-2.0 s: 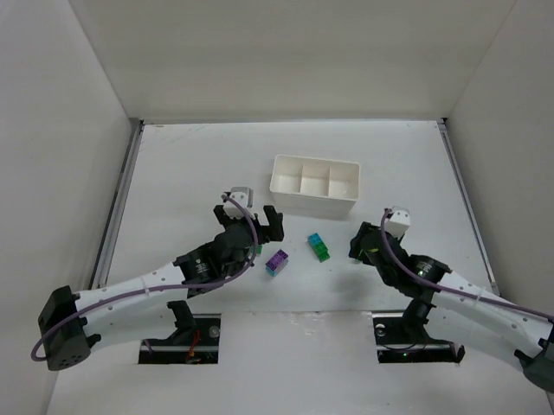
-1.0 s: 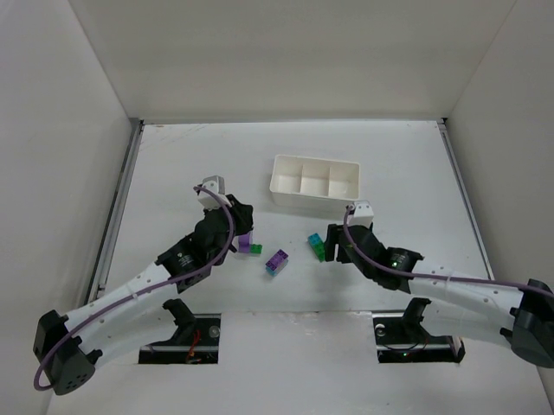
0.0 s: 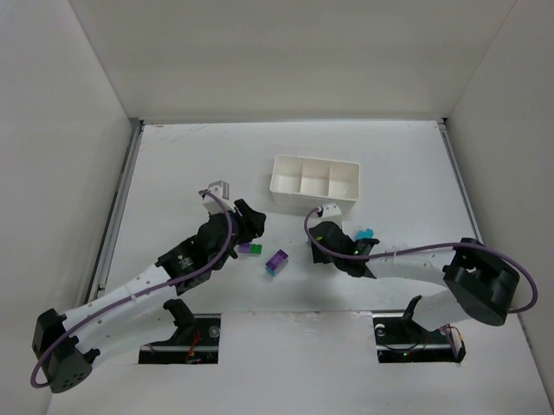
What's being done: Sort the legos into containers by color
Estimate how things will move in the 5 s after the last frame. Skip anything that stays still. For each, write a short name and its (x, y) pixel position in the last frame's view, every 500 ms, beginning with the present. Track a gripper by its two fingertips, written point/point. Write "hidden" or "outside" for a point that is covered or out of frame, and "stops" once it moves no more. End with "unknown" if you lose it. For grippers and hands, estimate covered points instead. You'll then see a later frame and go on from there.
small teal brick: (314, 239) (313, 221) (297, 216) stops
long green brick: hidden (316, 231) (298, 229) stops
small green brick: hidden hidden (299, 228) (300, 228) (300, 228) (300, 228) (301, 229) (301, 229) (301, 229) (302, 228) (310, 215)
robot's left gripper: (250, 218)/(263, 215) (256, 222)/(273, 219) (273, 208)/(290, 205) (274, 218)/(293, 213) (278, 220)/(295, 214) (284, 216)/(297, 209) (286, 217)/(297, 211) stops
robot's right gripper: (314, 249)/(327, 246) (314, 230)/(323, 229) (295, 224)/(302, 224) (293, 227)/(301, 226) (294, 225)/(302, 224) (294, 227)/(302, 226) (294, 227)/(302, 226) (295, 226)/(302, 224) (296, 226)/(303, 225) (296, 226)/(304, 225) (306, 217)/(312, 217)

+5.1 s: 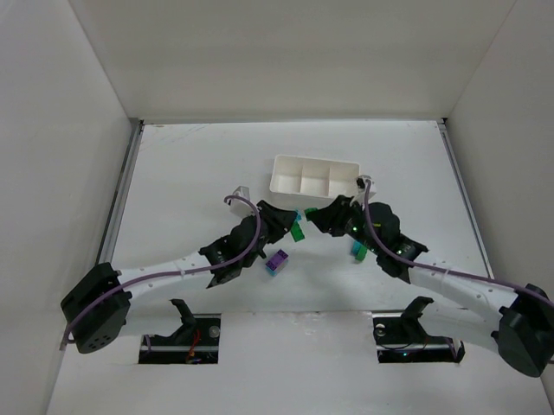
small teal brick: (295, 216) (292, 214) (291, 218) (288, 212) (285, 204) (288, 211) (288, 212) (289, 213) (295, 212) stops
long green brick: (296, 230) (292, 228) (290, 233) (289, 227) (288, 219) (291, 226) (290, 226) (292, 227) (299, 225) stops
small green brick: (311, 214) (324, 201) hidden (343, 193) (345, 193) (345, 193) (345, 193) (345, 193) (345, 193) hidden (345, 193)
robot's left gripper: (287, 217)/(294, 212) (283, 215)/(290, 211) (282, 218)/(290, 216) (281, 212)/(287, 209) (281, 206)/(285, 201) (283, 212)/(287, 208) (283, 213)/(287, 208) (278, 216)/(286, 207) (274, 215)/(287, 210) (282, 222)/(298, 219) (282, 220)/(298, 218)
robot's right gripper: (308, 214)/(314, 214) (322, 200)/(329, 201) (344, 177)/(354, 180) (335, 180)/(345, 182) (301, 217)/(311, 216) (292, 224)/(298, 224) (292, 226)/(294, 226) (294, 225)/(296, 225) (301, 223)/(304, 223) (303, 225)/(306, 225) (300, 229)/(303, 228)

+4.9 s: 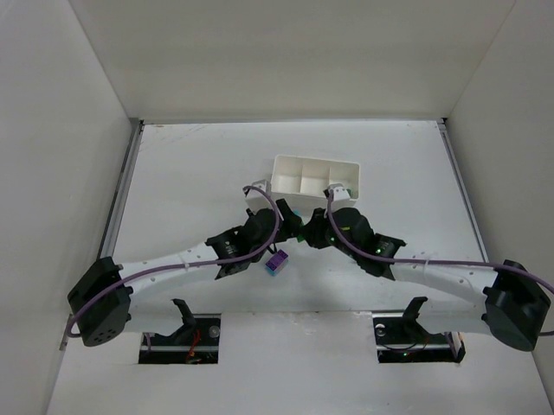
small teal brick: (295, 216) hidden hidden (278, 214) (278, 216) (278, 217) (277, 217) (276, 217) hidden hidden hidden
long green brick: (299, 229) (298, 230) (297, 228) (319, 203) (342, 186) hidden hidden hidden hidden hidden (344, 191)
robot's left gripper: (282, 221)/(299, 218) (284, 218)/(297, 215) (286, 216)/(295, 213) (270, 214)/(279, 211) (272, 217)/(281, 214) (271, 218)/(280, 215) (270, 218)/(279, 216) (269, 218)/(279, 215) (273, 210)/(282, 208) (279, 173)/(288, 171) (281, 171)/(296, 170)
robot's right gripper: (300, 229)/(304, 228) (298, 229)/(302, 229) (299, 227)/(303, 226) (315, 213)/(319, 213) (349, 181)/(353, 182) (349, 180)/(353, 181) (347, 180)/(351, 181) (347, 182)/(352, 183) (342, 177)/(356, 181) (347, 203)/(352, 204) (330, 205)/(343, 206)

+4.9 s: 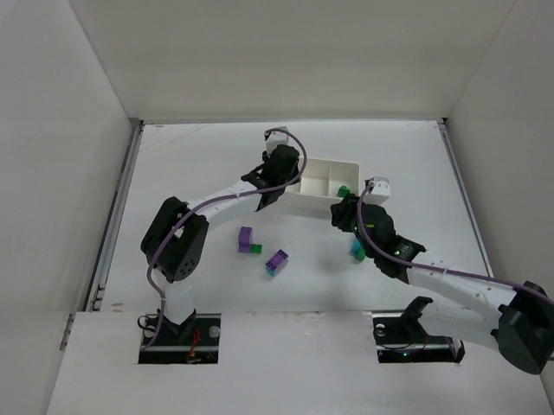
rounded purple brick with blue flower: (246, 234) hidden hidden hidden hidden (271, 203) (279, 185) (287, 182) (294, 181) (299, 183) (300, 184)
orange-patterned purple and green piece: (249, 248) hidden hidden hidden hidden (269, 216) (274, 199) (281, 196) (287, 194) (292, 196) (293, 198)
robot's left gripper: (283, 171)/(294, 170) (266, 166)/(285, 162) (202, 219)/(216, 208) (191, 230)/(203, 217) (193, 233)/(205, 221) (210, 224)/(223, 212) (252, 214)/(263, 204) (265, 214)/(278, 212) (273, 204)/(294, 208) (276, 202)/(297, 208) (267, 199)/(283, 193)
robot's right gripper: (332, 205)/(344, 206) (314, 218)/(320, 217) (243, 232)/(270, 223) (234, 241)/(257, 234) (243, 232)/(253, 230) (266, 211)/(276, 210) (281, 186)/(286, 189) (291, 179)/(294, 184) (297, 185)/(299, 191) (303, 183)/(304, 189) (302, 185)/(304, 191)

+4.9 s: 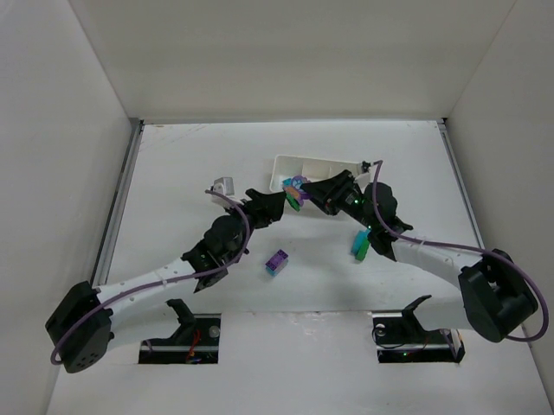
robot's left gripper: (266, 197)/(284, 193) (277, 204)/(289, 195) (280, 203)/(291, 195) (277, 191)/(285, 184) (280, 187)/(287, 181) (280, 185)/(286, 180) (280, 186)/(284, 182) (280, 193)/(284, 190) stops

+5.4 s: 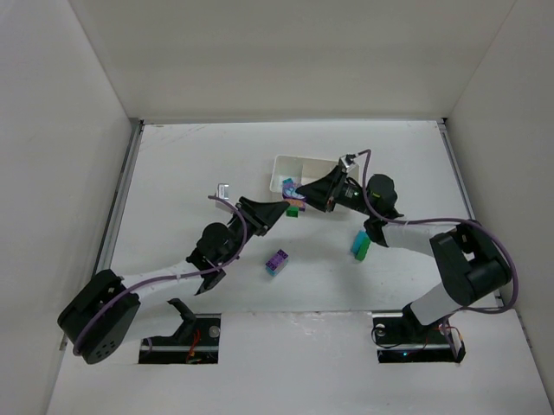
rounded purple brick with blue flower: (293, 191) (303, 173) (308, 174) (324, 172) (344, 170) (350, 173) (337, 178) hidden hidden (315, 191) (315, 191)
orange-patterned purple and green piece: (293, 207) (297, 216) (274, 209) (261, 209) (257, 212) (255, 211) (253, 210) (254, 212) (259, 215) (271, 215) (282, 209)
robot's left gripper: (284, 206)/(288, 203) (287, 213)/(289, 211) (260, 203)/(264, 200) (245, 209)/(251, 206) (244, 211)/(251, 207) (243, 210)/(250, 207) (240, 209)/(248, 206) (239, 212)/(247, 208) (245, 214)/(252, 211) (258, 213)/(265, 211) (276, 206)/(280, 203)
robot's right gripper: (298, 188)/(298, 192) (306, 171)/(308, 175) (311, 172)/(315, 175) (324, 173)/(330, 176) (341, 169)/(350, 172) (352, 172)/(361, 174) (336, 178)/(346, 180) (319, 179)/(329, 180) (310, 178)/(326, 180) (308, 186)/(322, 186) (289, 205)/(299, 201)

